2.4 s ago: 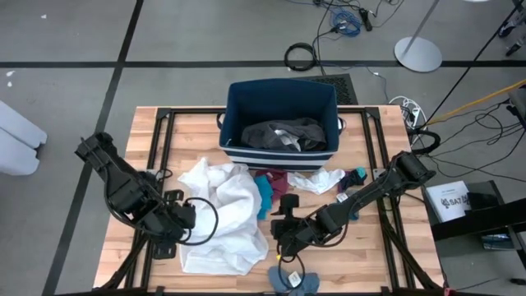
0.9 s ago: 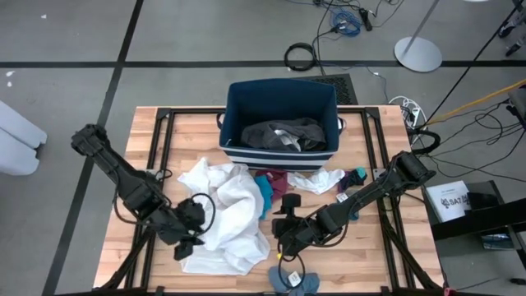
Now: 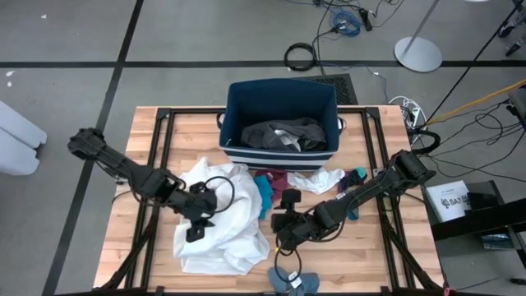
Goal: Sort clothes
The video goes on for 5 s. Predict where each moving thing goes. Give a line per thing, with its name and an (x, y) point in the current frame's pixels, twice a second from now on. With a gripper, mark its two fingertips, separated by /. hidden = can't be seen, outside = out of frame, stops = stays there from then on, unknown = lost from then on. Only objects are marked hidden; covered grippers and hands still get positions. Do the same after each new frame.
white towel: (221, 219) (221, 219) (221, 219) (220, 219) (217, 222) (217, 222) (216, 222) (215, 221) (213, 220) (211, 218) (204, 209)
robot's left gripper: (214, 214)/(213, 225) (223, 205)/(226, 214) (225, 212)/(226, 221) (222, 220)/(222, 221) (210, 215)/(210, 216) (210, 216)/(210, 216) (214, 219)/(214, 219) (221, 203)/(221, 203) (219, 201)/(219, 201) (207, 182)/(207, 182) (193, 147)/(193, 147)
robot's right gripper: (274, 223)/(275, 209) (276, 222)/(276, 208) (276, 223)/(277, 209) (284, 218)/(285, 204) (282, 217)/(283, 204) (279, 218)/(280, 204) (274, 219)/(275, 205) (269, 225)/(269, 211) (267, 227)/(267, 212) (255, 232)/(255, 216) (250, 231)/(249, 215)

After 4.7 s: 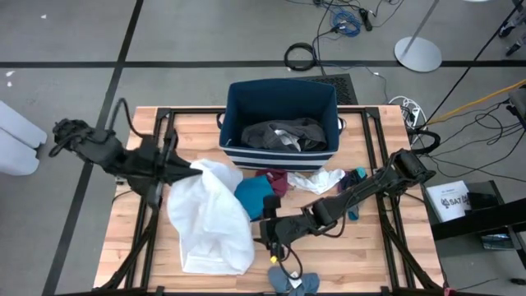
white towel: (210, 218) (202, 203) (200, 198) (201, 199) (202, 200) (203, 201) (204, 202) (204, 203) (205, 206) (209, 209) (216, 206)
robot's left gripper: (203, 169)/(203, 169) (189, 140)/(189, 140) (187, 135)/(187, 135) (185, 135)/(185, 135) (187, 137)/(187, 137) (188, 141)/(188, 141) (188, 142)/(188, 142) (191, 144)/(191, 144) (196, 151)/(195, 151) (195, 165)/(195, 165) (181, 149)/(181, 150)
robot's right gripper: (252, 238)/(251, 222) (246, 228)/(245, 213) (235, 237)/(232, 222) (233, 245)/(230, 229) (228, 238)/(227, 222) (232, 221)/(234, 206) (242, 221)/(244, 207) (230, 215)/(231, 199) (224, 223)/(223, 212) (240, 219)/(240, 219) (277, 194)/(277, 194)

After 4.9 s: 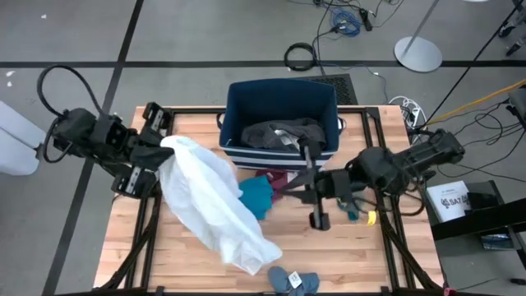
white towel: (215, 206) (219, 208) (222, 210) (219, 210) (208, 202) (196, 189) (231, 209) (255, 217) (250, 218) (248, 217) (245, 219)
robot's left gripper: (177, 147)/(177, 147) (189, 156)/(189, 156) (189, 156)/(189, 156) (190, 156)/(190, 157) (174, 148)/(174, 149) (118, 143)/(118, 143) (210, 208)/(210, 208) (244, 237)/(244, 237) (253, 219)/(253, 219) (250, 219)/(250, 227) (225, 192)/(226, 205)
robot's right gripper: (277, 192)/(277, 192) (263, 209)/(262, 205) (276, 239)/(273, 217) (253, 238)/(254, 216) (236, 206)/(236, 205) (233, 159)/(233, 159) (266, 193)/(266, 193) (283, 222)/(283, 222) (275, 224)/(275, 224) (267, 214)/(267, 214) (244, 219)/(244, 219)

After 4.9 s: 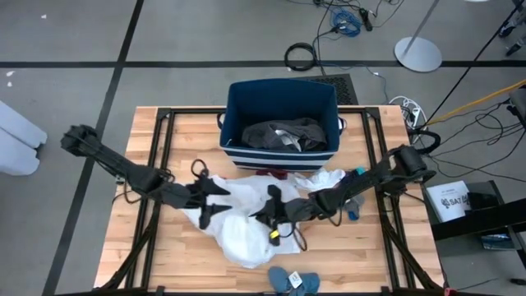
white towel: (245, 217) (244, 226) (244, 226) (243, 226) (242, 226) (241, 226) (241, 226) (242, 226) stops
robot's left gripper: (231, 194)/(232, 208) (217, 193)/(219, 205) (209, 192)/(214, 202) (206, 186)/(211, 195) (216, 186)/(222, 193) (218, 184)/(224, 189) (218, 188)/(224, 196) (225, 193)/(226, 193) (233, 202)/(233, 202) (231, 207)/(231, 207) (244, 212)/(244, 212)
robot's right gripper: (248, 217)/(248, 217) (242, 220)/(242, 219) (246, 219)/(246, 219) (246, 218)/(246, 218) (246, 218)/(246, 218) (246, 220)/(246, 220) (247, 221)/(247, 221) (246, 219)/(246, 219) (236, 206)/(236, 206) (237, 212)/(237, 205) (237, 217)/(237, 200)

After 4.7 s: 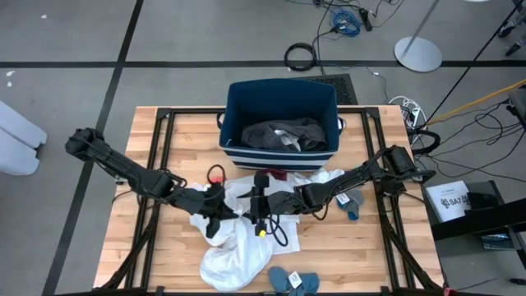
white towel: (244, 229) (244, 229) (243, 228) (245, 226) (247, 224) (248, 223) (249, 223) (254, 207) (263, 168) (272, 129) (275, 111)
robot's left gripper: (238, 216)/(238, 216) (246, 210)/(246, 210) (242, 201)/(243, 209) (243, 193)/(242, 206) (221, 168)/(222, 181) (224, 181)/(224, 193) (230, 204)/(227, 216) (227, 197)/(226, 209) (229, 191)/(229, 204) stops
robot's right gripper: (237, 211)/(237, 197) (237, 216)/(237, 201) (237, 209)/(237, 208) (252, 198)/(252, 198) (266, 202)/(266, 202) (265, 199)/(265, 199) (262, 204)/(262, 204) (267, 197)/(267, 197) (312, 89)/(312, 89) (303, 20)/(303, 20) (252, 46)/(252, 46)

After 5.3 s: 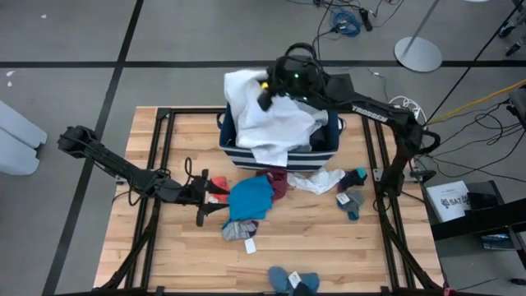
white towel: (270, 119) (273, 123) (270, 127) (276, 128) stops
blue socks with tag: (293, 282) (293, 282) (293, 282) (293, 282) (293, 282) (293, 282) (293, 282) (293, 282) (293, 282) (290, 277) (291, 261)
robot's left gripper: (230, 194)/(229, 206) (231, 193)/(230, 205) (232, 190)/(232, 202) (233, 189)/(232, 202) (233, 190)/(232, 203) (235, 187)/(233, 199) stops
robot's right gripper: (256, 79)/(256, 79) (290, 119)/(290, 119) (279, 134)/(279, 134) (284, 134)/(285, 132) (272, 121)/(278, 107) (276, 147)/(280, 131) (291, 233)/(293, 211) (304, 285)/(306, 264) (308, 294)/(308, 273) (306, 261)/(313, 248) (286, 217)/(293, 207)

